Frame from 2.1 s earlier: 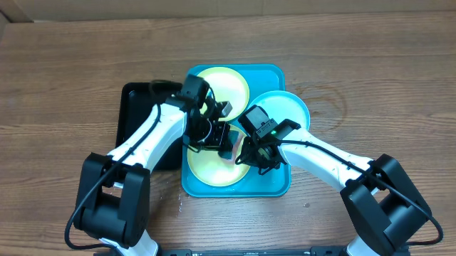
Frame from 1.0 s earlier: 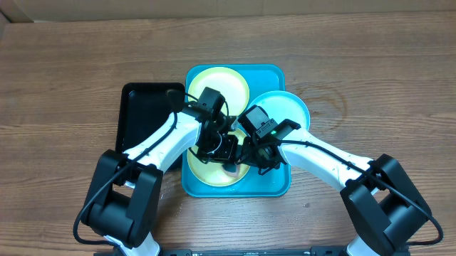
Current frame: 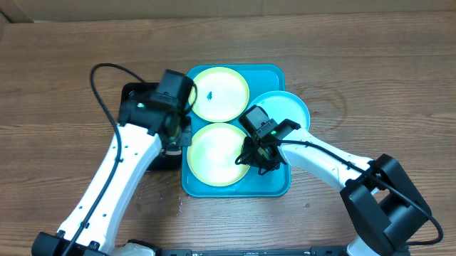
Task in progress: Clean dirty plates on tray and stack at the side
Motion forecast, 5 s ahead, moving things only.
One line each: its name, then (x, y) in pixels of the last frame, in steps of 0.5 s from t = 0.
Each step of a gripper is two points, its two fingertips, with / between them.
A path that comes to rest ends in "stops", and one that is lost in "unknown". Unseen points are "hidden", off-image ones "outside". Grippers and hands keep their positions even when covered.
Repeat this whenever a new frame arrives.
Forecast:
yellow plate: (218, 154) (218, 154) (218, 154) (215, 154) (210, 141) (205, 128) (195, 115) (167, 100) (139, 73) (122, 52) (121, 50)
pink and green sponge: (173, 146) (145, 135) (148, 131) (148, 131) (147, 131) (146, 131) (143, 134) (130, 145) (124, 150) stops
robot's left gripper: (171, 137)/(171, 137) (144, 133)/(144, 132) (146, 131)/(146, 130) (146, 131)/(146, 131) (146, 129)/(146, 129) (144, 130)/(144, 130) (141, 133)/(141, 133) (123, 142)/(124, 142) (119, 143)/(119, 143) stops
robot's right gripper: (245, 160)/(259, 163) (246, 160)/(258, 162) (246, 158)/(255, 161) (249, 158)/(249, 158) (251, 162)/(251, 162) (251, 148)/(251, 148) (231, 117)/(232, 117) (207, 103)/(207, 103) (181, 70)/(181, 70) (166, 48)/(166, 48) (166, 47)/(167, 47)

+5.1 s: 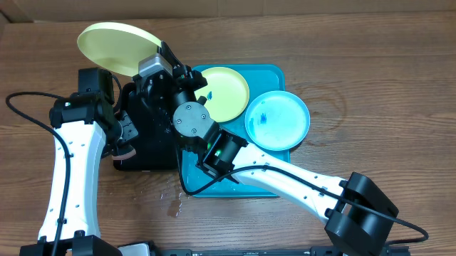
yellow plate: (121, 50) (145, 74) (213, 80) (293, 68) (336, 84) (348, 93) (339, 95) (336, 95) stops
pink and green sponge: (124, 150) (124, 149) (130, 143) (140, 136) (144, 134) stops
robot's left gripper: (120, 143)/(120, 143) (119, 142)/(120, 142) (121, 143)/(121, 143) (139, 132)/(139, 132) (144, 132)/(144, 132) stops
robot's right gripper: (166, 47)/(167, 47) (187, 74)/(187, 74) (220, 83)/(220, 83) (334, 82)/(334, 82) (381, 104)/(381, 104) (376, 115)/(376, 115) (354, 105)/(363, 115) (331, 111)/(341, 120) (309, 117)/(321, 122) (301, 115)/(313, 117) (305, 113)/(311, 114)

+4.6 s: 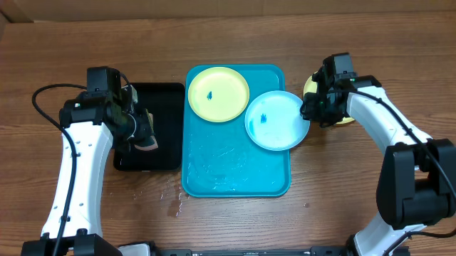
light blue plate: (277, 120) (277, 122) (278, 124) (261, 135) (241, 148) (239, 151) (236, 150) (232, 149) (231, 149) (229, 150) (227, 150)
pink and green sponge: (146, 134) (146, 134) (146, 134) (146, 133) (147, 133) (147, 133) (147, 134) (147, 134) (147, 134) (157, 132) (187, 132)
robot's left gripper: (144, 134)/(145, 133) (144, 134)/(145, 133) (144, 134)/(145, 133) (144, 133)/(145, 133) (145, 133)/(145, 133) (145, 133)/(145, 133) (145, 133)/(146, 133) (146, 134)/(146, 134) (146, 134)/(146, 134) (147, 133)/(147, 133) (188, 132)/(189, 132)
robot's right gripper: (302, 114)/(313, 115) (305, 114)/(311, 115) (309, 124)/(309, 124) (298, 145)/(298, 145) (272, 149)/(274, 149) (271, 148)/(277, 149) (268, 153)/(272, 153) (266, 155)/(266, 155) (259, 152)/(269, 153) (260, 156)/(261, 156) (259, 155)/(260, 155)

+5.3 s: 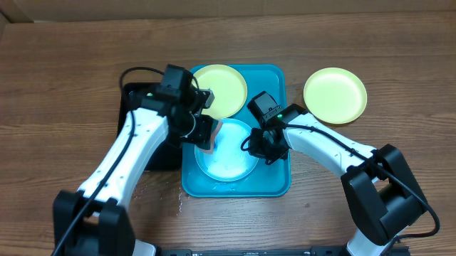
pink and green sponge: (209, 137) (210, 141) (210, 145) (209, 145) (208, 145) (208, 146) (211, 148) (218, 142) (225, 137) (219, 144) (210, 154)
robot's left gripper: (207, 136)/(207, 136) (210, 139)/(210, 139) (211, 140)/(211, 140) (210, 140)/(210, 140) (210, 140)/(210, 140) (210, 140)/(211, 140) (213, 141)/(214, 141) (215, 147)/(215, 147) (237, 148)/(237, 148) (220, 138)/(220, 138) (212, 149)/(212, 149)

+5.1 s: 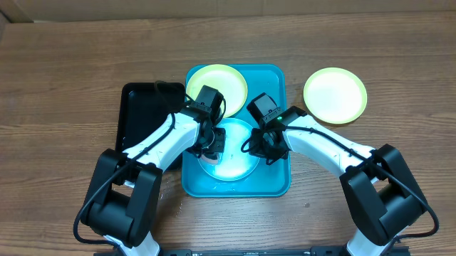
pink and green sponge: (209, 156) (221, 156) (217, 154) (213, 152) (212, 153) (227, 148) (224, 148) (220, 149) (230, 147) (219, 146) (211, 150)
robot's left gripper: (213, 149)/(213, 149) (225, 150)/(225, 150) (243, 144)/(244, 144) (217, 142)/(217, 142) (213, 148)/(213, 148) (233, 151)/(234, 151) (226, 140)/(227, 140) (212, 149)/(212, 149) (229, 150)/(229, 150) (223, 142)/(223, 141) (210, 143)/(210, 143)

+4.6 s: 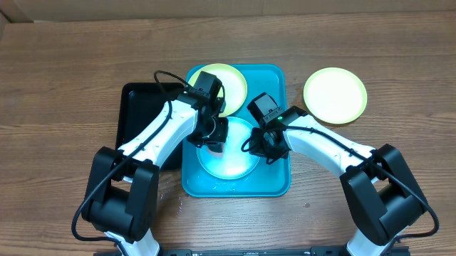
pink and green sponge: (216, 146) (210, 151) (209, 137) (199, 128) (173, 132) (157, 135) (156, 136) (157, 138) (156, 132) (159, 125) (191, 125)
robot's left gripper: (217, 141)/(217, 141) (211, 144)/(211, 144) (237, 147)/(238, 147) (174, 119)/(174, 119) (159, 124)/(159, 124) (156, 125)/(157, 125) (148, 124)/(162, 122) (153, 131)/(162, 129) (155, 126)/(155, 126) (156, 118)/(156, 118) (190, 121)/(190, 121)

